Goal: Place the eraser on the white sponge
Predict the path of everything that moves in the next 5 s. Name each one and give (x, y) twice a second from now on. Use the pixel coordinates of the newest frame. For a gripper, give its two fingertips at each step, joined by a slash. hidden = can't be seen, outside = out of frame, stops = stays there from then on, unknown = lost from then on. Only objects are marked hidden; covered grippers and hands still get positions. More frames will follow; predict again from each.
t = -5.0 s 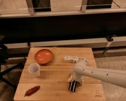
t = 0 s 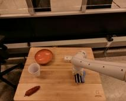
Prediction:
black eraser with white stripes: (78, 78) (78, 77) (79, 79) (79, 79) (79, 77) (80, 80) (80, 80) (80, 78) (80, 76) stops
robot's right gripper: (77, 80)/(75, 80) (77, 80)/(75, 79) (77, 82)/(76, 81) (77, 81)/(77, 81) (77, 80)/(76, 80) (78, 83)/(78, 83) (79, 83)/(78, 83) (79, 81)/(78, 80) (79, 79)/(78, 79) stops

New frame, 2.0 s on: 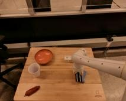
black eraser with white stripes: (79, 77) (80, 80) (80, 80) (80, 78) (80, 76) (80, 75) (80, 76) (81, 76) stops
robot's right gripper: (77, 80)/(76, 80) (78, 83)/(78, 83) (79, 83)/(78, 83) (79, 81)/(78, 80) (79, 79)/(78, 79) (78, 79)/(78, 79) (79, 79)/(78, 79) (79, 80)/(78, 79) (79, 80)/(79, 80) stops

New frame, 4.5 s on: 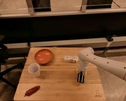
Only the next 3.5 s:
robot's right gripper: (80, 81)/(79, 80) (80, 81)/(79, 80) (80, 81)/(79, 80) (80, 81)/(78, 81) (84, 82)/(74, 79) (86, 83)/(72, 78) stops

